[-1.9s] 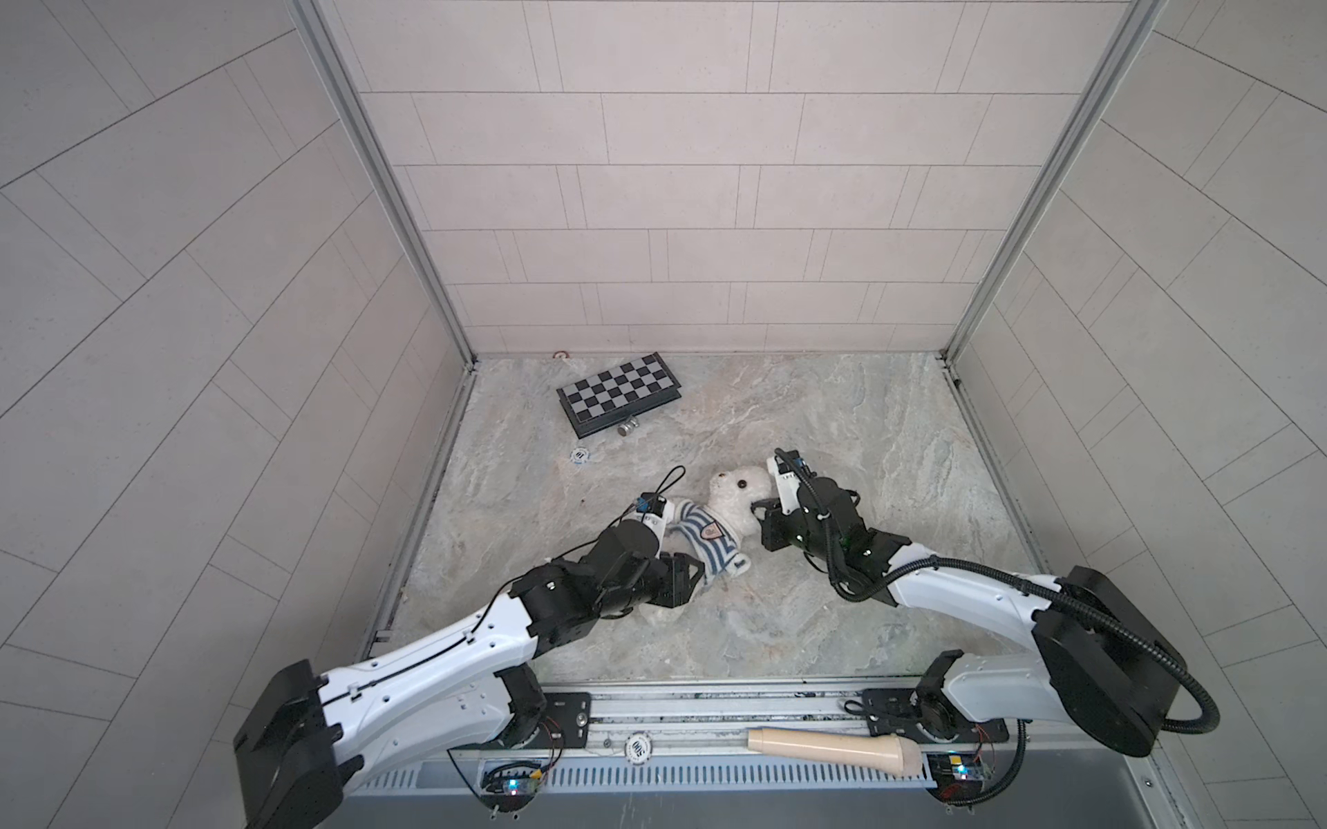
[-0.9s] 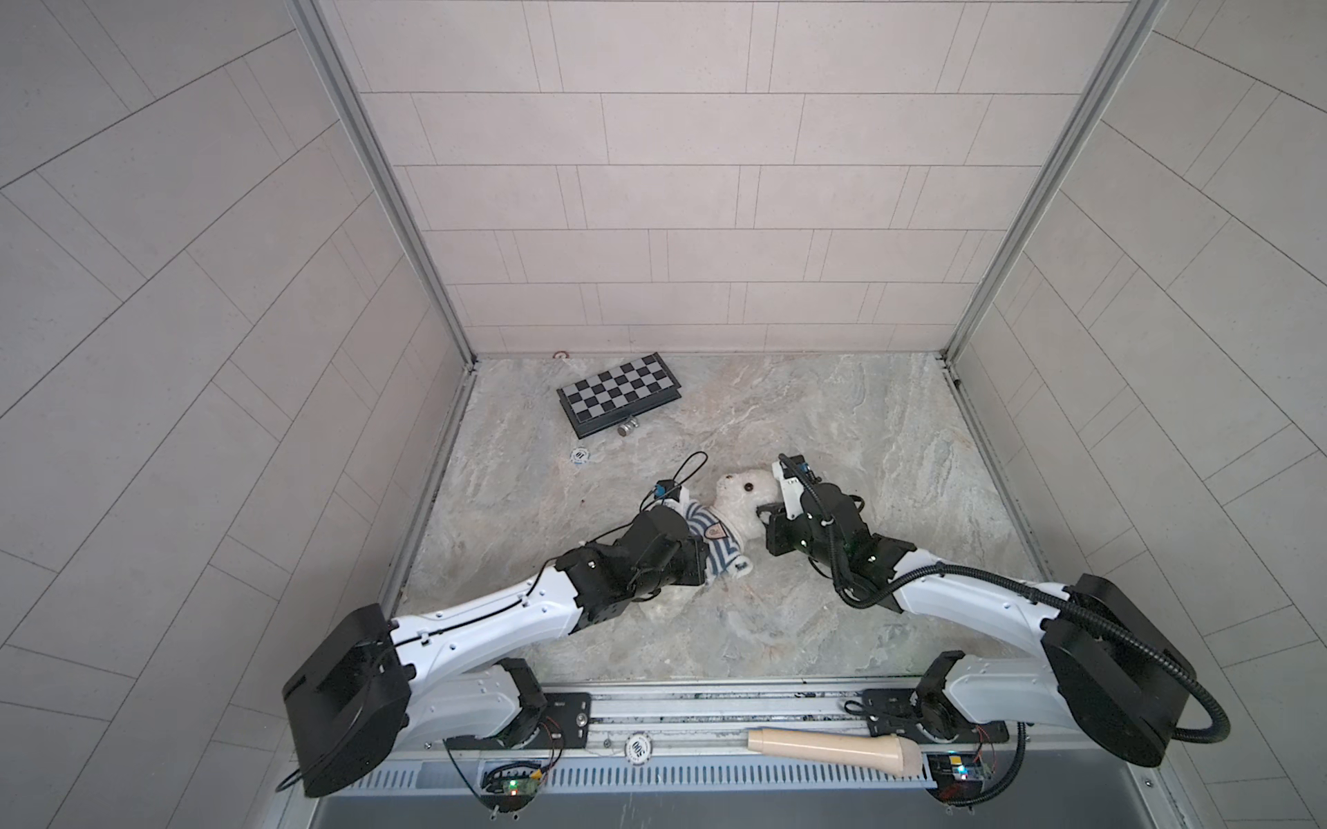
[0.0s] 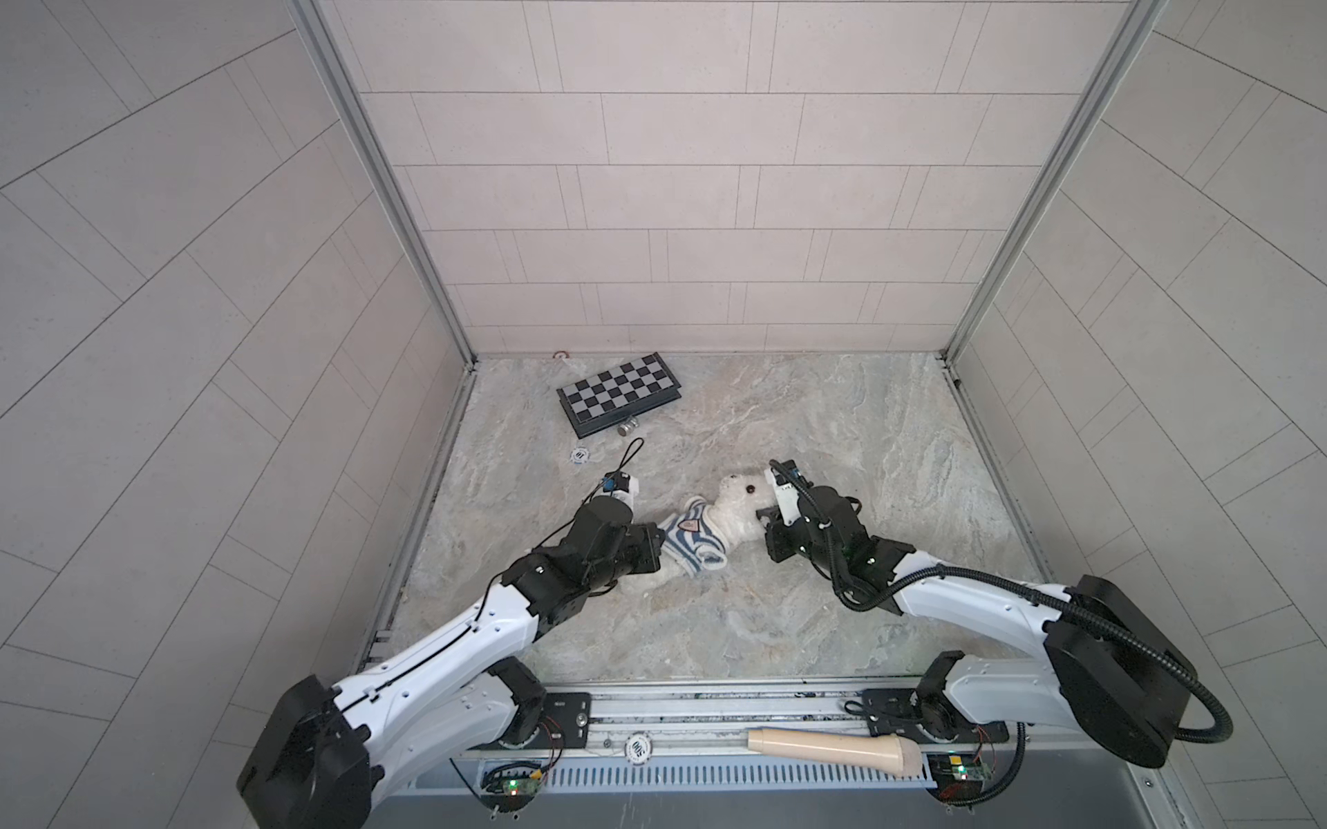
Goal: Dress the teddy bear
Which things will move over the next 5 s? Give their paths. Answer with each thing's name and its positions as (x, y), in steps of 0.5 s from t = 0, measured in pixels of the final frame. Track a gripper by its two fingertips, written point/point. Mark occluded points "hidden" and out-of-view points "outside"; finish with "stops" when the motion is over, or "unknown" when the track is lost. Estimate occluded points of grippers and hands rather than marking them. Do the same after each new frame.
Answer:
white teddy bear: (695, 537) (693, 537) (696, 538) (706, 539) (712, 539) (713, 538) (712, 537) (711, 535) (700, 513) (693, 508) (689, 508)
blue and white striped sweater: (690, 539) (680, 539) (688, 542) (698, 542) (704, 541) (705, 540) (705, 536) (705, 533) (699, 515) (693, 510) (689, 510)
left gripper: (666, 535)/(663, 543) (649, 535)/(647, 543) (669, 541)/(667, 550) (683, 537)/(681, 545) (689, 531)/(687, 540) stops
right gripper: (755, 510)/(763, 531) (757, 512)/(765, 533) (772, 512)/(755, 534) (787, 517)/(764, 540) (758, 545)/(748, 567) (716, 575)/(720, 590) (705, 566)/(709, 580) (693, 556)/(697, 571) (708, 538)/(708, 549) (717, 506)/(713, 514) (702, 504)/(698, 512)

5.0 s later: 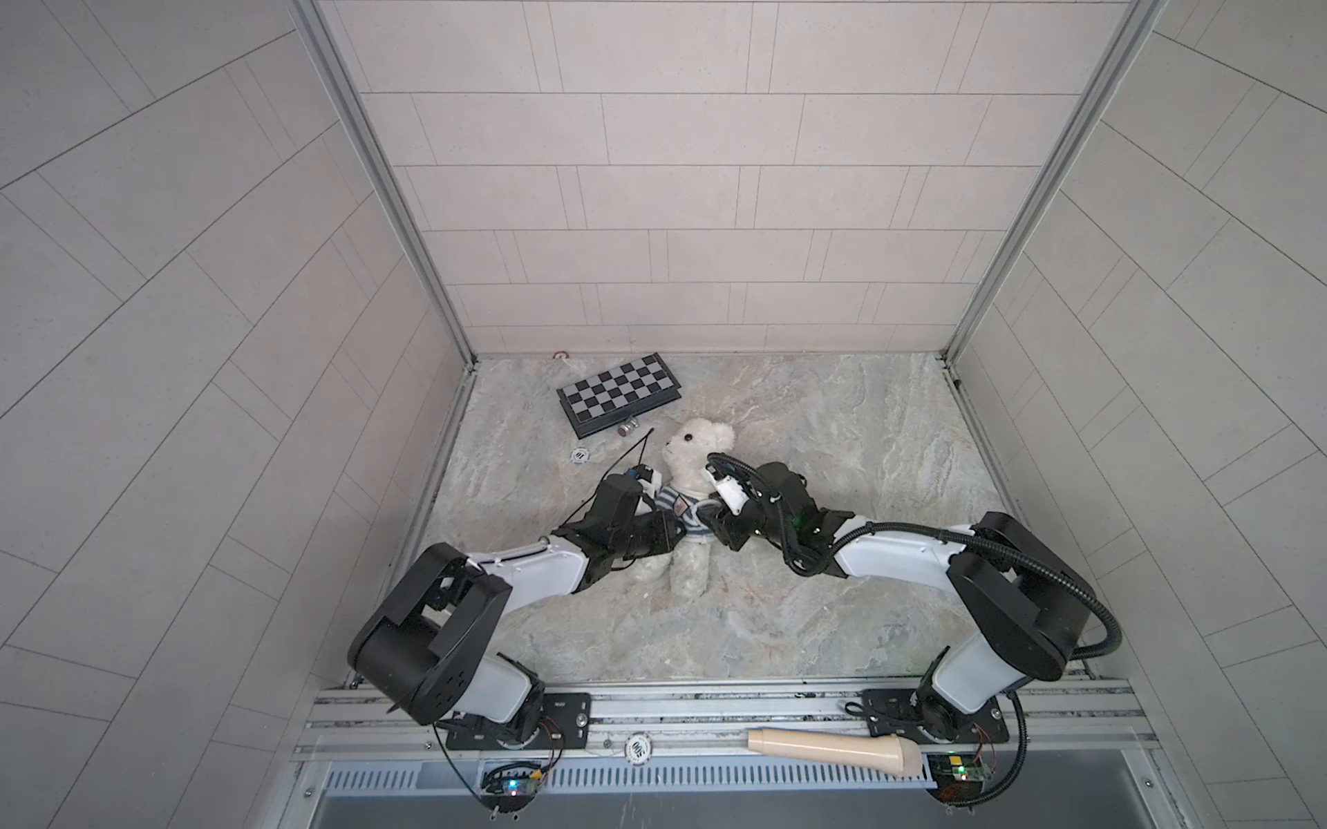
blue and white striped sweater: (688, 510) (690, 510) (692, 511) (693, 508) (695, 505) (697, 502) (697, 498) (697, 495) (699, 506) (705, 533) (701, 534)
left gripper: (686, 526)/(684, 535) (688, 526)/(686, 535) (690, 526)/(688, 535) (695, 524)/(693, 533) (695, 506)/(693, 514) (695, 487)/(693, 495) (691, 487)/(689, 495) (689, 487)/(687, 495) (694, 494)/(691, 503) (705, 510)/(701, 518) (696, 524)/(694, 532)
right gripper: (701, 504)/(697, 512) (711, 512)/(705, 520) (728, 517)/(722, 526) (726, 508)/(719, 516) (725, 504)/(718, 512) (724, 499)/(717, 508) (717, 491)/(711, 499) (714, 484)/(708, 492) (721, 495)/(715, 504) (736, 526)/(732, 535) (728, 519)/(722, 528)

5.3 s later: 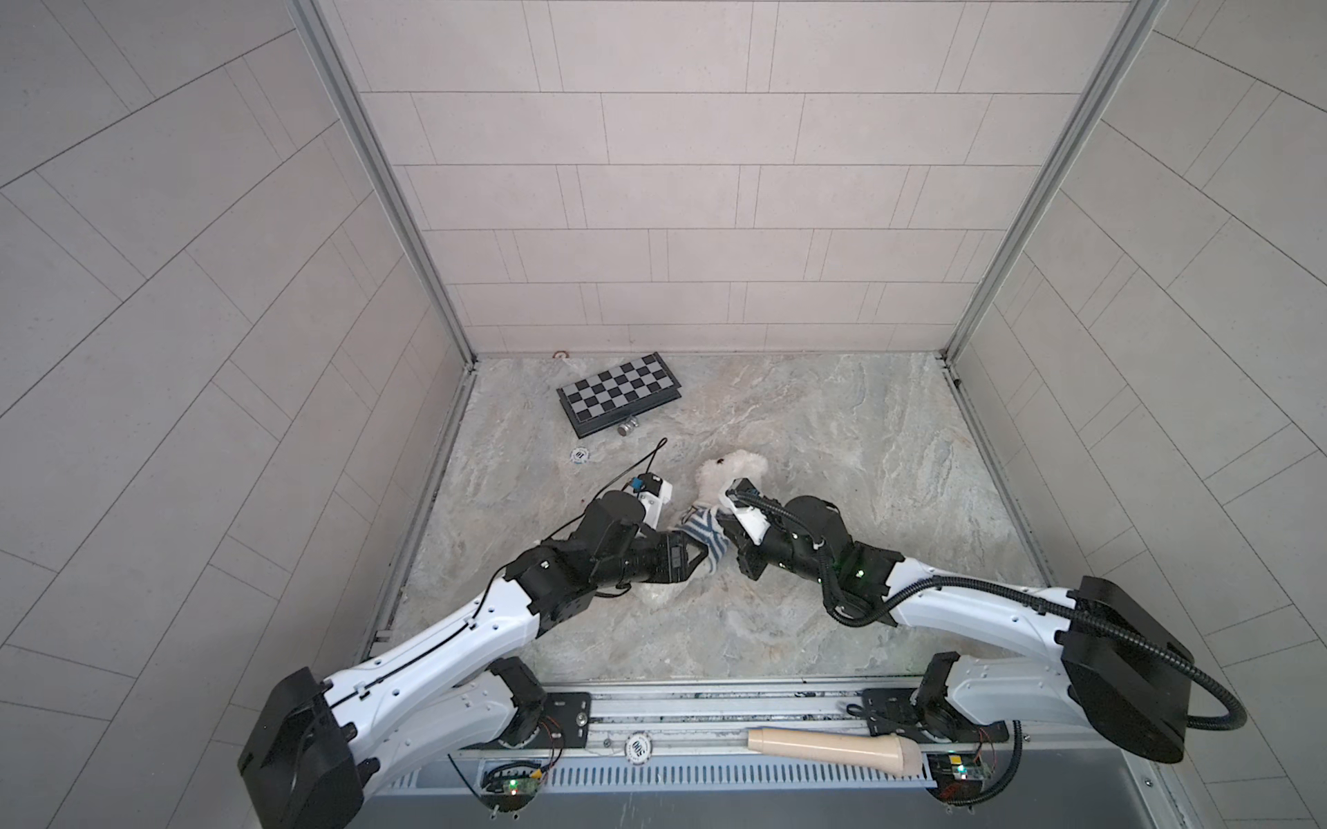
white teddy bear: (697, 528) (701, 542) (705, 554) (704, 556) (703, 559) (709, 566) (710, 574) (706, 577) (702, 578) (704, 588) (708, 601)
blue and white striped sweater: (701, 533) (704, 549) (707, 562) (708, 562) (708, 563) (710, 574) (705, 579) (700, 582) (695, 584) (700, 591) (708, 599)
left gripper: (707, 547)/(705, 555) (694, 538)/(692, 546) (686, 533)/(684, 541) (694, 543)/(692, 551) (696, 546)/(694, 555) (683, 543)/(681, 552) (678, 538)/(676, 546) (671, 538)/(669, 545) (663, 539)/(661, 545) (676, 560)/(673, 569) (695, 587)/(691, 599)
right gripper: (721, 512)/(717, 520) (721, 529)/(717, 537) (722, 543)/(718, 552) (724, 546)/(720, 554) (726, 550)/(721, 558) (731, 560)/(726, 568) (717, 580)/(713, 588) (719, 585)/(716, 594) (726, 586)/(724, 596) (743, 572)/(734, 588) (763, 555)/(744, 576)

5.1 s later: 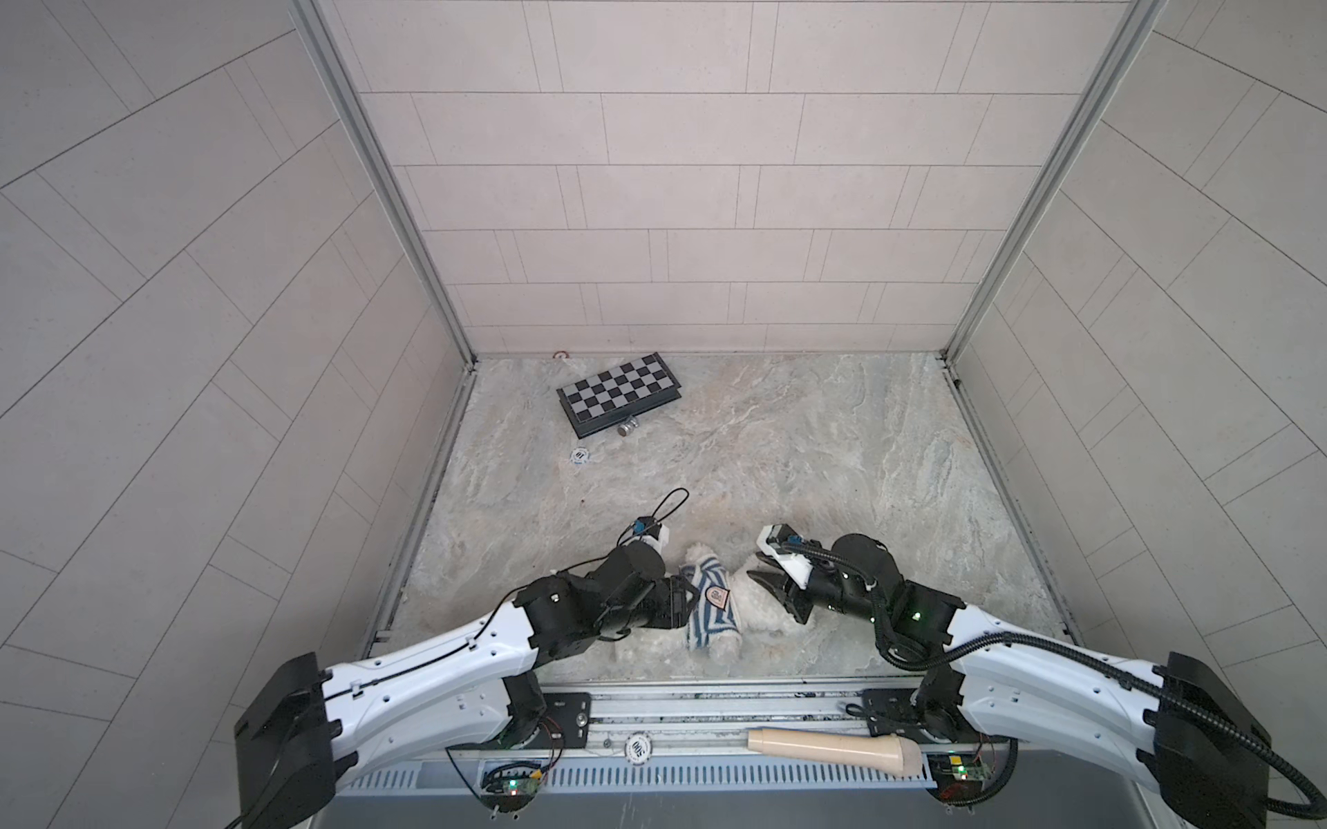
white teddy bear: (709, 603) (713, 611) (717, 618) (700, 590) (686, 571) (688, 580) (682, 570) stops
blue and white striped sweater: (709, 601) (708, 608) (707, 614) (693, 591) (685, 572) (693, 576) (686, 566) (676, 560) stops
left gripper: (699, 593)/(695, 605) (716, 603)/(707, 617) (733, 613)/(719, 630) (715, 587)/(703, 600) (707, 568)/(697, 581) (728, 578)/(717, 597) (705, 545)/(695, 562) (699, 568)/(690, 584) (702, 560)/(695, 579) (705, 551)/(699, 574) (611, 525)/(640, 531)
right gripper: (767, 551)/(746, 574) (794, 536)/(773, 553) (820, 521)/(799, 533) (830, 518)/(809, 528) (824, 520)/(803, 532) (794, 528)/(773, 545) (761, 539)/(740, 553) (738, 508)/(719, 520) (742, 496)/(723, 510) (746, 485)/(726, 499) (800, 481)/(815, 491)

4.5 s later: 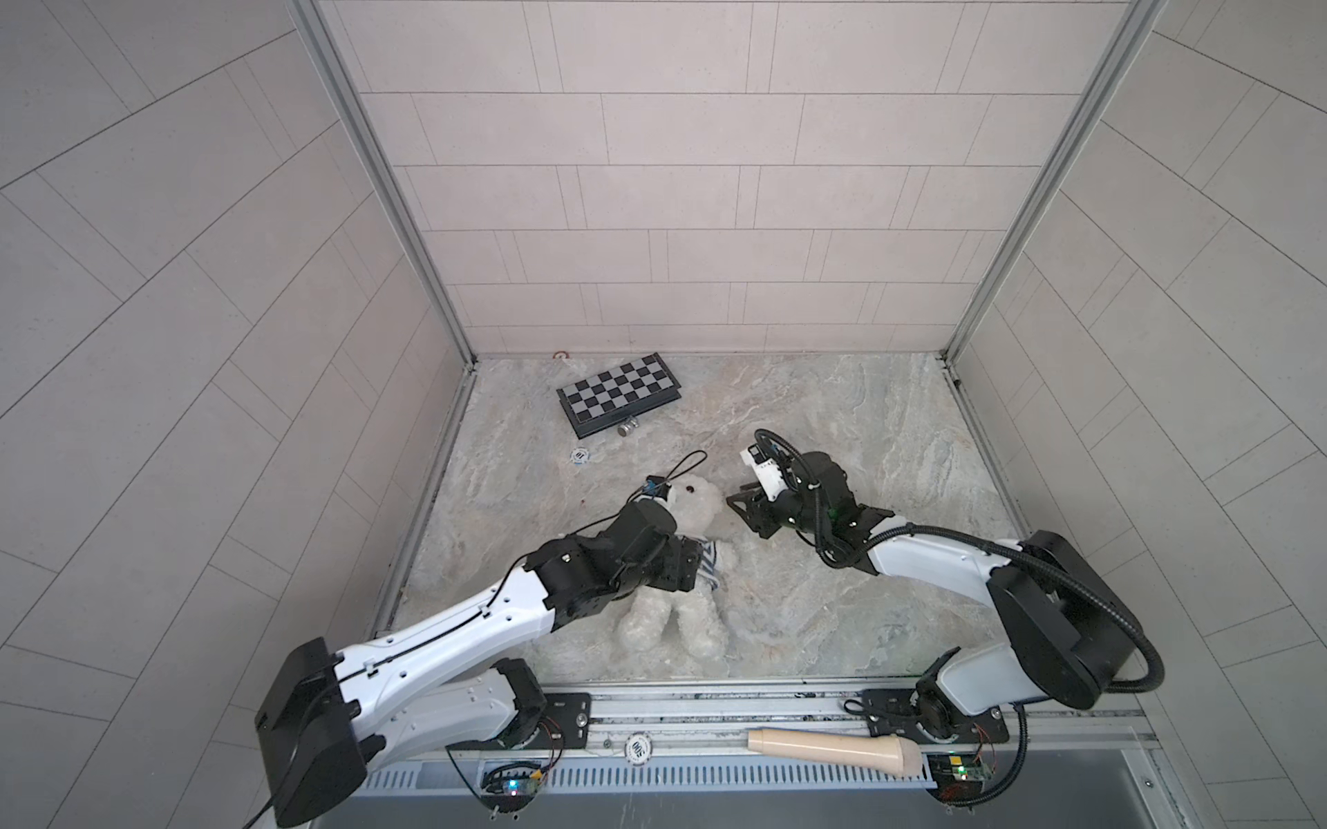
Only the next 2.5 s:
left gripper: (705, 551)/(699, 574) (611, 525)/(640, 531) (516, 499)/(582, 487) (498, 484)/(568, 470) (499, 473)/(566, 460) (500, 464)/(564, 452)
right gripper: (746, 485)/(726, 499) (800, 481)/(815, 491) (854, 477)/(905, 483) (863, 472)/(922, 476) (862, 465)/(921, 469) (860, 460)/(921, 464)

